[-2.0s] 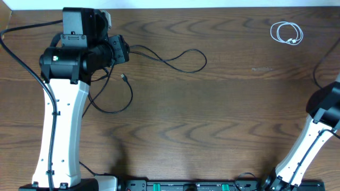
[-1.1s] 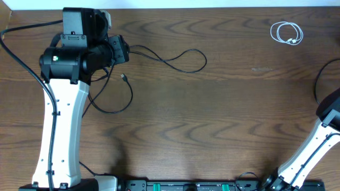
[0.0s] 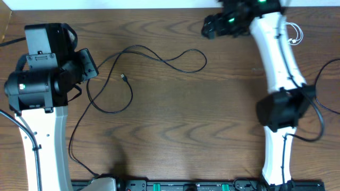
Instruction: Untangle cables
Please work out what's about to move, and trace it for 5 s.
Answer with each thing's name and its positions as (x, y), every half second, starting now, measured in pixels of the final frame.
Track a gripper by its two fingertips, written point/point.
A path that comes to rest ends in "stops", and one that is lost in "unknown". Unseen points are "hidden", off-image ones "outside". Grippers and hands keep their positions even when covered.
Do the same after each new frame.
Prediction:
long black cable: (126, 85) (126, 85) (126, 85) (129, 86) (132, 88) (142, 88) (143, 89) (143, 89) (143, 89) (143, 89) (145, 92)
robot's left gripper: (76, 66)/(91, 61) (77, 68)/(93, 63) (78, 68)/(93, 63) (78, 68)/(93, 63) (78, 70)/(93, 65) (94, 69)/(108, 64) (124, 60)/(137, 59) (107, 61)/(119, 57) (96, 66)/(108, 61) stops
robot's right gripper: (201, 35)/(221, 32) (194, 60)/(204, 58) (201, 61)/(210, 60) (204, 64)/(207, 64) (208, 68)/(208, 68) (235, 67)/(235, 67) (241, 62)/(241, 62) (193, 49)/(203, 42) (171, 71)/(179, 62) (174, 72)/(179, 65) (182, 77)/(182, 77)

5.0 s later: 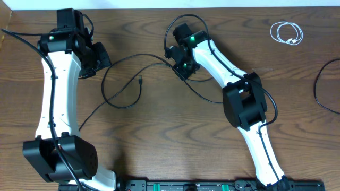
long black cable: (145, 92) (166, 98) (168, 97) (170, 97) (170, 97) (170, 97) (169, 95) (165, 92) (164, 89) stops
robot's left gripper: (96, 68)/(109, 62) (96, 67)/(109, 63) (113, 59)/(123, 58) (118, 67)/(124, 68) (119, 74)/(123, 74) (121, 79)/(125, 79) (128, 84)/(132, 85) (148, 91)/(152, 91) (152, 89)/(155, 89) (112, 84)/(125, 82) (96, 97)/(113, 92)
robot's right gripper: (182, 77)/(182, 77) (206, 87)/(206, 87) (210, 86)/(210, 86) (209, 85)/(209, 85) (207, 84)/(207, 84) (207, 84)/(207, 84) (205, 84)/(205, 84) (190, 79)/(190, 79) (185, 72)/(185, 72) (194, 69)/(194, 69) (196, 70)/(196, 70)

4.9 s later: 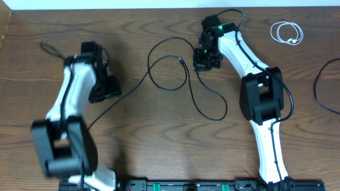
long black cable: (165, 89) (165, 89) (165, 89) (166, 88) (172, 80) (188, 77) (191, 77) (194, 77) (194, 77) (187, 75) (184, 73)
robot's left gripper: (103, 99)/(118, 95) (78, 122)/(95, 109) (79, 138)/(93, 126) (85, 135)/(92, 129) (117, 103)/(119, 102) (165, 102)/(167, 102) (177, 105)/(180, 105) (185, 106)/(185, 106) (186, 106)/(186, 105) (190, 106)/(191, 106) (195, 106)/(195, 106)
robot's right gripper: (196, 70)/(196, 70) (197, 71)/(197, 71) (197, 71)/(197, 71) (197, 72)/(197, 72) (196, 72)/(196, 72) (189, 75)/(189, 75) (184, 70)/(199, 70) (203, 61)/(224, 64) (200, 73)/(219, 77) (178, 72)/(196, 73) (173, 74)/(187, 75)

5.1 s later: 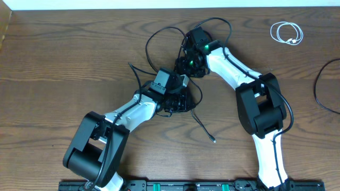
long black cable: (183, 73) (182, 72) (182, 72) (189, 71) (206, 70) (232, 78) (243, 84) (251, 83) (275, 86) (285, 95) (291, 99)
robot's left gripper: (195, 106)/(195, 106) (197, 104)/(197, 104) (189, 99)/(194, 98) (149, 80)/(155, 77) (119, 78)/(128, 73) (118, 79)/(127, 74) (118, 79)/(127, 74) (119, 81)/(127, 76) stops
robot's right gripper: (174, 74)/(187, 75) (177, 75)/(182, 76) (180, 76)/(180, 76) (181, 77)/(181, 77) (208, 61)/(208, 61) (258, 39)/(258, 39) (280, 46)/(280, 46) (303, 55)/(303, 55) outside outside outside

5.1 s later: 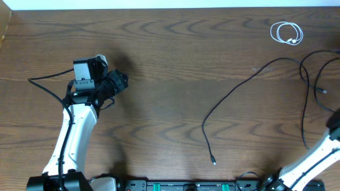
long black cable: (291, 100) (291, 100) (291, 100) (291, 100) (291, 100) (297, 92) (311, 86) (318, 86) (319, 89) stops
robot's left gripper: (118, 82)/(126, 77) (109, 85)/(117, 79) (105, 88)/(113, 81) (105, 88)/(113, 81) (105, 88)/(113, 81) (105, 88)/(113, 82) (105, 89)/(114, 82) (105, 89)/(114, 82) (105, 89)/(114, 82) (107, 85)/(113, 81) (98, 83)/(115, 73)
robot's right gripper: (334, 47)/outside (237, 58)/(259, 63) (206, 84)/(228, 83) (202, 106)/(222, 103) (207, 116)/(220, 115) (221, 98)/(221, 98) (312, 29)/(312, 29) outside outside (339, 41)/outside (271, 26)/(300, 28)

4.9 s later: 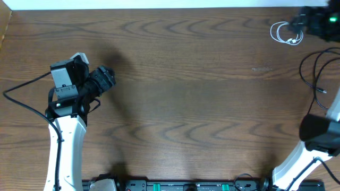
robot's left gripper: (98, 80)/(113, 72) (98, 88)/(117, 75) stops
robot's right gripper: (284, 24)/(313, 29) (249, 35)/(279, 32) (266, 46)/(303, 41) (269, 47)/(307, 42) (269, 50)/(308, 43) (260, 80)/(296, 71) (251, 101)/(283, 93) (247, 108)/(278, 101) (244, 110)/(273, 103) stops

